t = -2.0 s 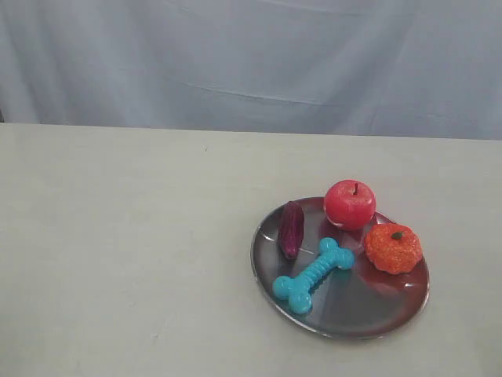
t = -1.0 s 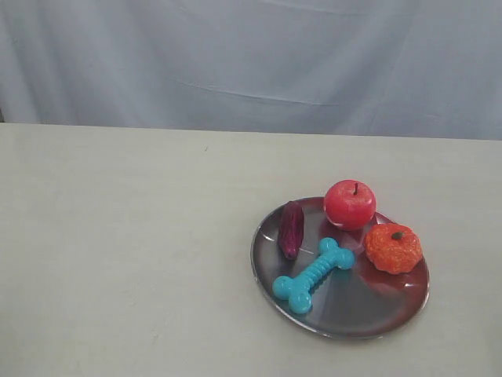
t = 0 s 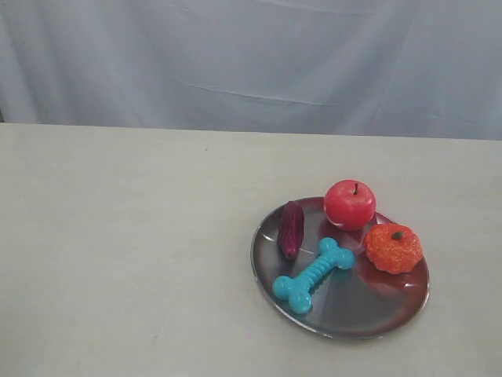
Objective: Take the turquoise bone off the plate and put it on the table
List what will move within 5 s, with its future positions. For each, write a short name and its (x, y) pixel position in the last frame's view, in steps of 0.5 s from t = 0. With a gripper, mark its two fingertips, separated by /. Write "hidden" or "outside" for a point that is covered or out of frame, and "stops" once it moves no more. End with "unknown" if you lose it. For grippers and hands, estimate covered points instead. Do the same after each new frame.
turquoise toy bone: (313, 276) (313, 276) (313, 276) (313, 276) (313, 276) (315, 275) (317, 274) (364, 226) (479, 139) (496, 206) (472, 248)
red apple: (350, 205) (350, 205) (350, 205) hidden hidden hidden (337, 201) stops
orange toy pumpkin: (393, 248) (393, 248) (393, 248) (393, 248) (393, 248) (395, 247) (387, 238) stops
robot's right gripper: outside (404, 151)/(404, 151) (319, 223)/(319, 223) (331, 250)/(344, 253) (304, 247)/(357, 267) (300, 271)/(340, 288) (305, 273)/(327, 282) (305, 229)/(328, 238) (466, 132)/(498, 127) (494, 214)/outside (463, 252)/(486, 252)

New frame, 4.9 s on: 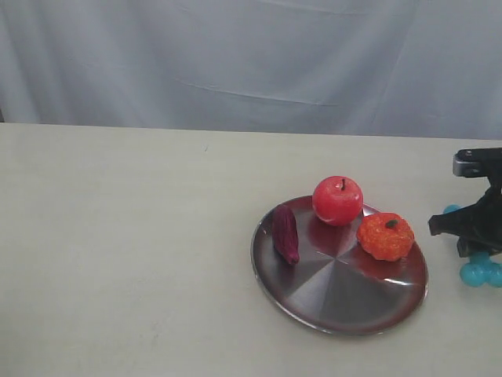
turquoise toy bone: (473, 245) (469, 259) (466, 268) stops
robot's right gripper: (465, 250)/(488, 250) (457, 259)/(480, 260) (453, 272)/(476, 273) (440, 269)/(488, 274) (456, 205)/outside outside outside outside outside outside outside

